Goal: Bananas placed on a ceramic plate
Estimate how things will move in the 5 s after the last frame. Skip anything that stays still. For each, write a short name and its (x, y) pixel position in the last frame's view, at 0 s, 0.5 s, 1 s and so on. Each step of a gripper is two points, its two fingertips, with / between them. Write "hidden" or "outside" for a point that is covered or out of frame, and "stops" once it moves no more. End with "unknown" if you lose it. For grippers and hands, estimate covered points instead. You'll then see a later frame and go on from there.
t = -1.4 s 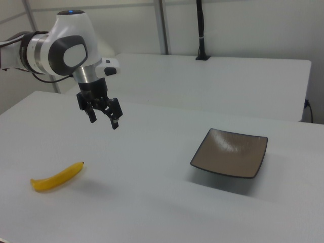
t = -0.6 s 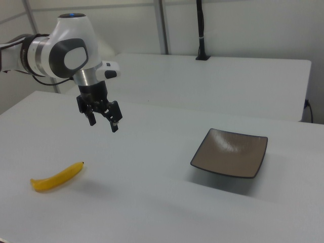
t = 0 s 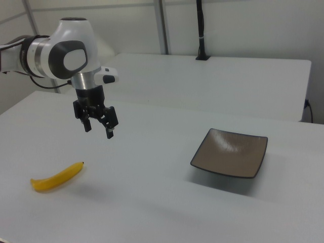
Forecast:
yellow banana: (58, 179) (58, 179) (58, 179) (58, 179) (58, 179) (58, 179) (58, 179) (61, 172) (65, 165) (74, 158) (101, 153)
gripper: (110, 138)/(90, 132) (108, 145)/(88, 138) (92, 161)/(72, 153) (72, 164)/(56, 155) (66, 173)/(51, 164) (64, 181)/(49, 172) (64, 188)/(52, 181) (61, 186)/(56, 183) (65, 173)/(60, 171) (83, 163)/(77, 160) (112, 153)/(106, 151)

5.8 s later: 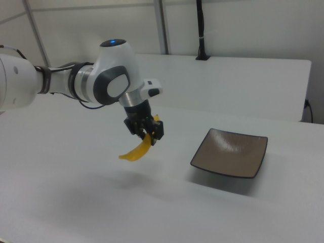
yellow banana: (143, 144) (174, 137) (197, 140) (214, 149) (217, 152) (216, 151) (219, 153) (222, 155) (225, 156) stops
gripper: (156, 146)/(149, 144) (181, 140)/(174, 138) (212, 137)/(205, 135) (219, 135)/(207, 131) (223, 135)/(202, 127) (213, 132)/(194, 123) (179, 125)/(158, 115) (154, 119)/(132, 113) (134, 112)/(112, 109) (125, 116)/(102, 113) (122, 117)/(100, 113)

